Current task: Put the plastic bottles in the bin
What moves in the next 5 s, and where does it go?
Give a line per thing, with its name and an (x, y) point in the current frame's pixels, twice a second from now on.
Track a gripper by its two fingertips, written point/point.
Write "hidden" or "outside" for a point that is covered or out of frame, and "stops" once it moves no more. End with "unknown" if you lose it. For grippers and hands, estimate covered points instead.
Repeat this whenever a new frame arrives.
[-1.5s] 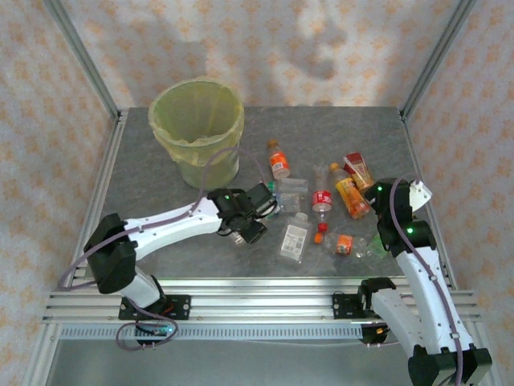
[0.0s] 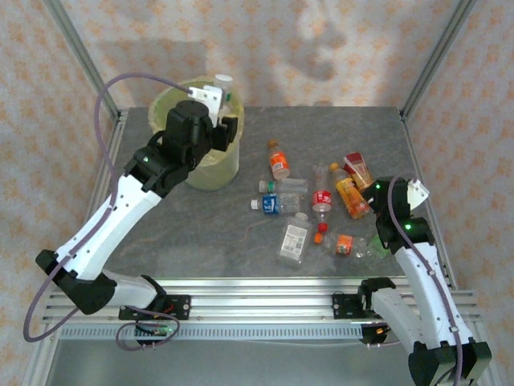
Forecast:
clear bottle with white cap: (223, 108) (212, 112) (200, 117) (201, 122) (206, 139) (206, 139) hidden hidden hidden hidden hidden
robot's left gripper: (210, 112)/(230, 117) (182, 93)/(201, 94) (187, 105)/(204, 107) (186, 113)/(210, 115) (181, 112)/(212, 114) (162, 118)/(195, 113) (173, 134)/(202, 127) (184, 134)/(213, 129) stops
robot's right gripper: (379, 190)/(402, 213) (378, 190)/(401, 213) (374, 188)/(397, 211) (358, 194)/(384, 213) (351, 208)/(376, 228) (336, 222)/(360, 243) (329, 227)/(350, 249) (330, 228)/(350, 252) (333, 222)/(351, 246) (334, 224)/(350, 246) (334, 232)/(347, 247)

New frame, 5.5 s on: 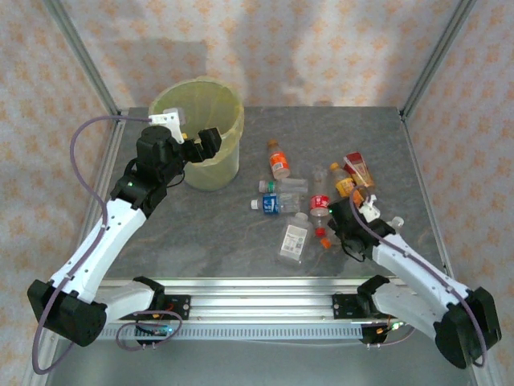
clear bottle with orange cap and label: (344, 230) (325, 196) (289, 167) (265, 123) (251, 114) (239, 113) (226, 112) (222, 119) (219, 128) (217, 133) (217, 133)
robot's left gripper: (186, 134)/(214, 130) (198, 131)/(226, 128) (233, 129)/(257, 130) (223, 124)/(249, 125) (188, 123)/(219, 119) (182, 125)/(214, 119) (179, 127)/(212, 120) (175, 128)/(207, 121) (182, 131)/(214, 127) (234, 159)/(264, 166) (272, 201)/(298, 217)
robot's right gripper: (339, 221)/(351, 232) (317, 189)/(331, 192) (278, 169)/(290, 163) (254, 129)/(266, 122) (225, 86)/(238, 83) (209, 83)/(221, 81) (210, 99)/(228, 94) (212, 101)/(233, 96) (248, 81)/(282, 82) (341, 137)/(374, 151) (369, 160)/(400, 179)

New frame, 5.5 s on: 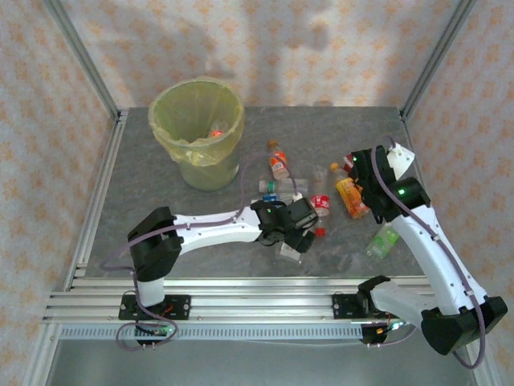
square clear bottle with white label: (294, 240) (294, 240) (295, 240) (294, 240) (292, 240) (291, 237) (291, 207) (270, 136) (224, 122) (188, 115) (195, 132)
robot's left gripper: (281, 220)/(306, 237) (281, 225)/(306, 241) (282, 227)/(308, 243) (281, 228)/(306, 244) (280, 232)/(302, 246) (280, 231)/(299, 245) (288, 207)/(308, 224) (243, 117)/(270, 129) (182, 84)/(209, 88) (171, 108)/(197, 108) (168, 121)/(199, 120)
robot's right gripper: (367, 167)/(397, 185) (366, 165)/(396, 184) (365, 165)/(396, 184) (363, 165)/(393, 182) (363, 164)/(393, 182) (366, 164)/(395, 182) (376, 171)/(406, 192) (375, 173)/(405, 193) (371, 173)/(400, 193) stops

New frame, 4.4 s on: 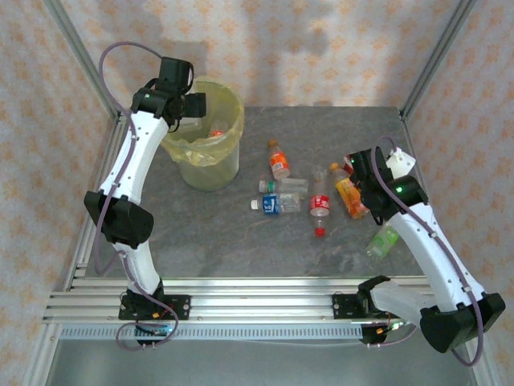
square clear bottle with white label: (187, 112) (194, 130) (201, 137) stops
bottle with green label: (385, 239) (385, 239) (385, 239) (385, 239) (385, 239) (385, 239) (382, 240) (382, 239) (381, 234) (375, 200) (337, 165)
robot's left gripper: (171, 103)/(197, 104) (169, 122)/(200, 121) (160, 118)/(193, 115) (162, 118)/(196, 113) (163, 124)/(196, 118) (164, 124)/(197, 118) (164, 125)/(197, 119) (165, 125)/(197, 119) (165, 125)/(197, 118) (168, 124)/(199, 115) (184, 122)/(213, 114)
robot's right gripper: (368, 173)/(398, 192) (368, 173)/(397, 192) (365, 171)/(395, 189) (381, 192)/(409, 214) (383, 221)/(407, 245) (381, 221)/(400, 246) (374, 224)/(391, 247) (366, 235)/(381, 258) (368, 236)/(378, 250) (371, 208)/(381, 220) (315, 175)/(329, 179)

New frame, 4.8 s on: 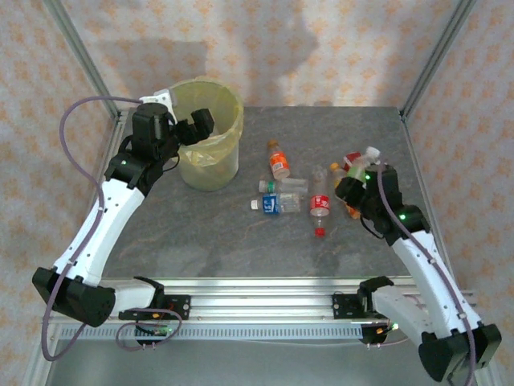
bottle with green label: (357, 171) (307, 155) (266, 142) (260, 140) (257, 138) (218, 104) (208, 111) (198, 117) (196, 127) (202, 135) (202, 135)
robot's left gripper: (176, 123)/(205, 114) (203, 123)/(230, 118) (241, 109)/(263, 110) (250, 110)/(267, 111) (256, 111)/(262, 111) (210, 72)/(218, 72) (180, 62)/(188, 60) (182, 88)/(189, 87) (185, 109)/(199, 107) (163, 100)/(189, 97) (154, 104)/(187, 101)
robot's right gripper: (343, 186)/(356, 193) (284, 165)/(297, 164) (255, 162)/(267, 158) (252, 160)/(263, 156) (245, 162)/(267, 154) (255, 153)/(280, 146) (281, 156)/(311, 158) (292, 160)/(323, 164) (306, 159)/(338, 167) (334, 161)/(363, 176) (344, 186)/(369, 201)

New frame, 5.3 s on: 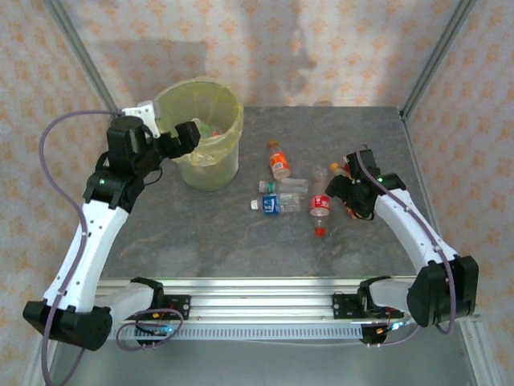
cola bottle with red cap and label: (320, 199) (320, 199) (320, 199) (321, 197) (322, 196) (301, 181) (280, 165) (266, 155) (261, 150) (236, 119) (203, 80)
robot's left gripper: (164, 132)/(193, 125) (161, 134)/(188, 124) (163, 134)/(189, 124) (166, 133)/(192, 123) (166, 133)/(192, 123) (198, 129)/(223, 123) (241, 129)/(266, 130) (254, 130)/(278, 132) (260, 128)/(272, 129) (237, 91)/(251, 92) (173, 40)/(191, 42)
robot's right gripper: (334, 192)/(356, 205) (320, 194)/(341, 206) (314, 196)/(335, 206) (313, 199)/(331, 207) (314, 195)/(328, 201) (294, 175)/(309, 177) (268, 164)/(280, 162) (255, 165)/(266, 161) (251, 163)/(263, 159) (258, 161)/(280, 155) (280, 157)/(304, 153)

